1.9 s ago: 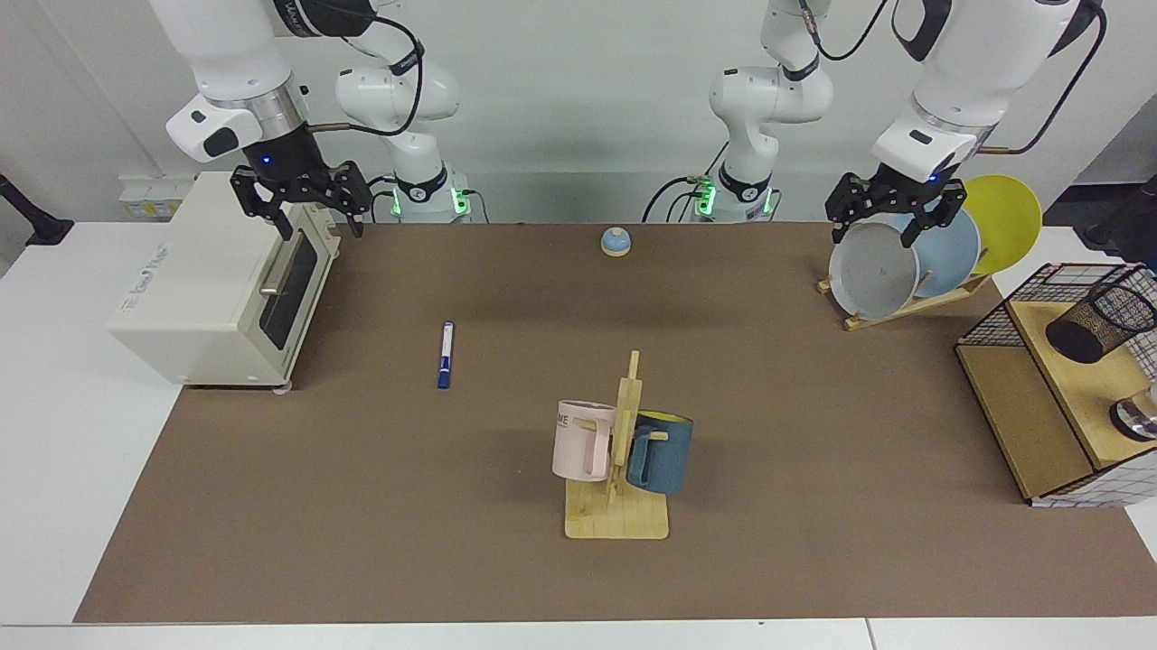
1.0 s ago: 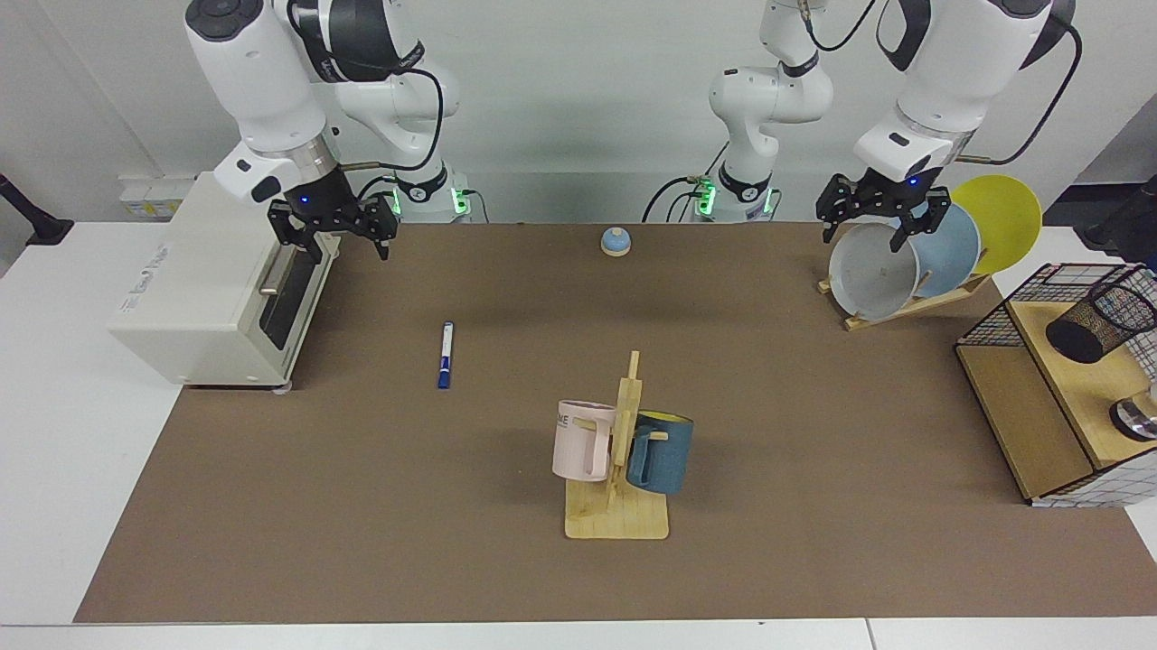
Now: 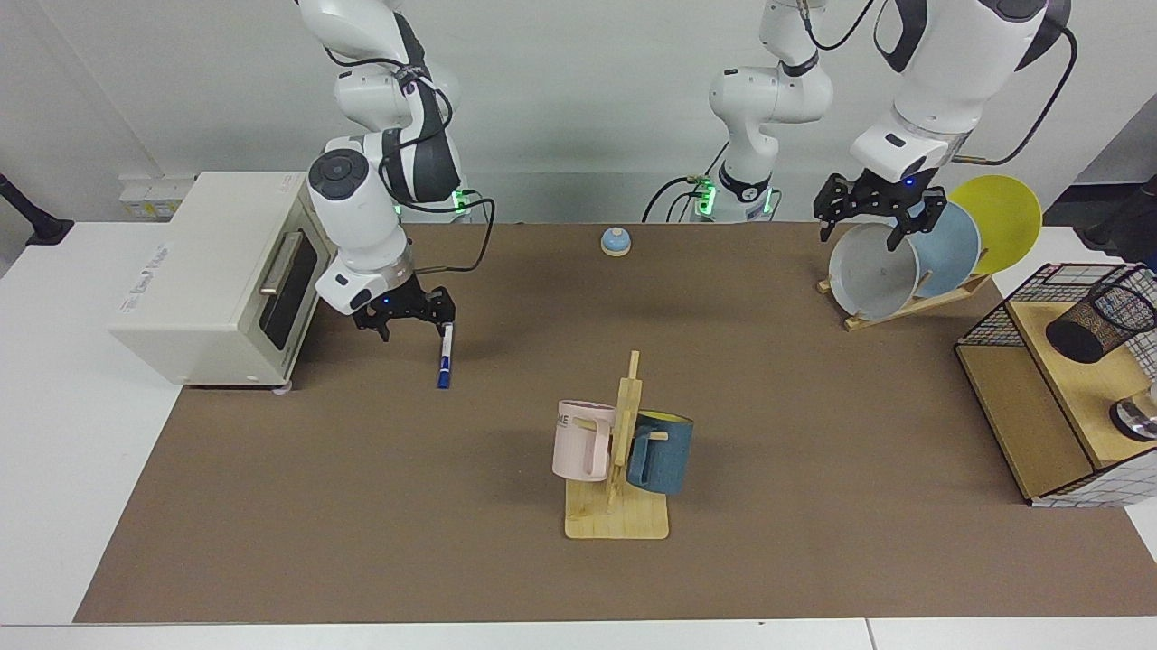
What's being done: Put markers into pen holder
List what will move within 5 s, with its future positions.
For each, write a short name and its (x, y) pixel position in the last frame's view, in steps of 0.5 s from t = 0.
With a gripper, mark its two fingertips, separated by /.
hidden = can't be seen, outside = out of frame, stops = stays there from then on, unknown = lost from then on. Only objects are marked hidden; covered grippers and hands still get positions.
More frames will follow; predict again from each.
blue-capped white marker: (445, 354) (445, 354) (445, 354) (445, 354) (445, 354) (448, 348) (455, 307) (492, 271) (556, 251) (590, 252) (605, 254)
robot's left gripper: (825, 239)/(888, 247) (825, 239)/(887, 247) (825, 239)/(887, 247) (824, 239)/(887, 247) (823, 237)/(886, 250) (823, 233)/(884, 256) (824, 227)/(873, 263) (807, 222)/(844, 264) (762, 213)/(793, 258) (701, 200)/(722, 246) (650, 193)/(664, 233)
robot's right gripper: (391, 338)/(442, 334) (413, 360)/(461, 356) (422, 372)/(467, 368) (432, 380)/(463, 377) (442, 381)/(452, 380) (441, 379)/(450, 380) (423, 335)/(433, 336) (473, 289)/(481, 293) (530, 271)/(535, 276) (563, 268)/(567, 274) (571, 274)/(574, 281)

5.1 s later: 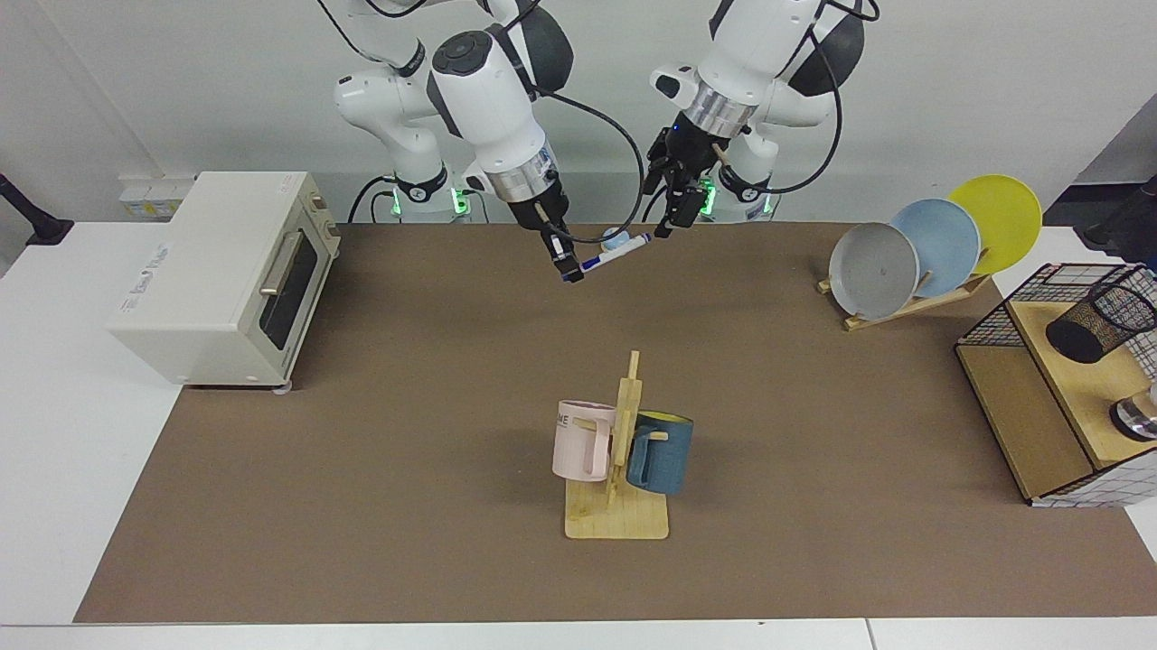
blue-capped white marker: (607, 255) (618, 250) (623, 246) (625, 241) (625, 239) (624, 246) (640, 253) (678, 262) (769, 273) (864, 273) (965, 269)
robot's left gripper: (644, 196)/(658, 236) (631, 206)/(647, 243) (628, 213)/(642, 244) (631, 226)/(640, 242) (635, 233)/(639, 240) (640, 235)/(643, 242) (656, 240)/(660, 247) (692, 248)/(696, 254) (783, 255)/(788, 262) (882, 252)/(885, 259) (995, 239)/(998, 247)
robot's right gripper: (576, 271)/(578, 279) (586, 265)/(589, 273) (593, 261)/(596, 268) (594, 257)/(596, 264) (593, 255)/(596, 263) (566, 238)/(591, 270) (466, 258)/(515, 274) (349, 245)/(411, 243) (319, 246)/(382, 249) (301, 254)/(365, 258) (305, 252)/(369, 257)

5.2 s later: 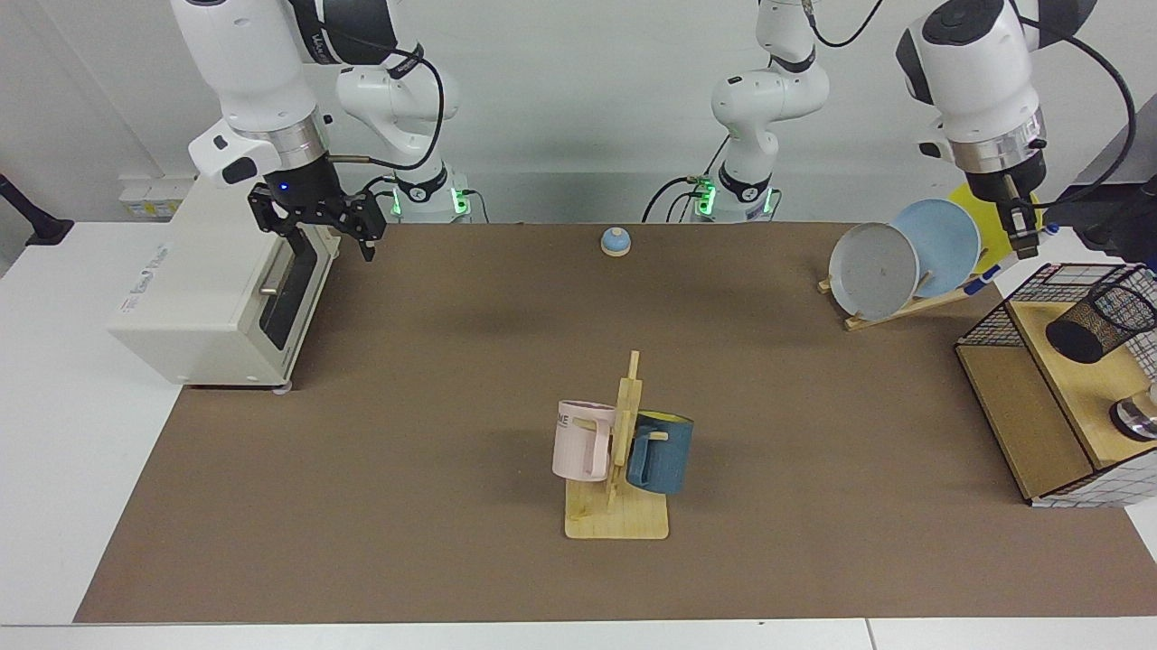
blue-capped white marker: (1000, 267) (1113, 285) (1144, 292) (1143, 299) (1121, 311) (1112, 324) stops
robot's left gripper: (1030, 247)/(1032, 255) (1155, 263)/(1155, 271) outside outside outside outside (1048, 267)/(1086, 305) (903, 280)/(967, 309) (844, 278)/(912, 291) (851, 266)/(918, 275) (823, 250)/(890, 259)

